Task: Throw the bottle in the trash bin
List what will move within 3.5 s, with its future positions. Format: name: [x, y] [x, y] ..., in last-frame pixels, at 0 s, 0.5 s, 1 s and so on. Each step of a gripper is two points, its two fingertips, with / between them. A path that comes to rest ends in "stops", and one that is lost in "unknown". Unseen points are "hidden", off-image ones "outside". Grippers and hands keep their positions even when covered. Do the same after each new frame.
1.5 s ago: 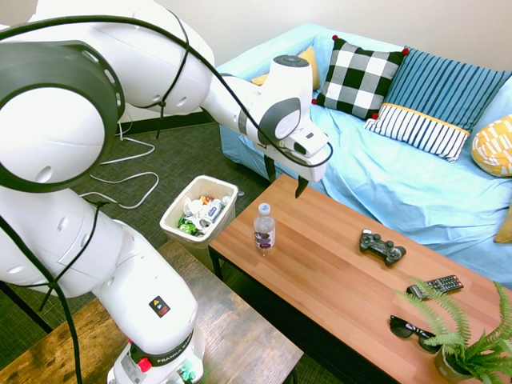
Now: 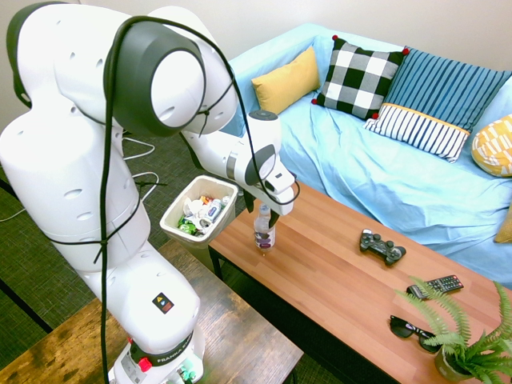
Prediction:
clear plastic bottle with purple label: [265, 230] [265, 230] [265, 229] [264, 217] [242, 187] [214, 167] [206, 173] [205, 174]
gripper: [272, 226]/[254, 212] [274, 228]/[256, 214] [272, 224]/[259, 214] [269, 218]/[262, 212] [242, 169]/[235, 165] [207, 156]/[201, 154] [200, 161]/[193, 160] [198, 161]/[191, 159]

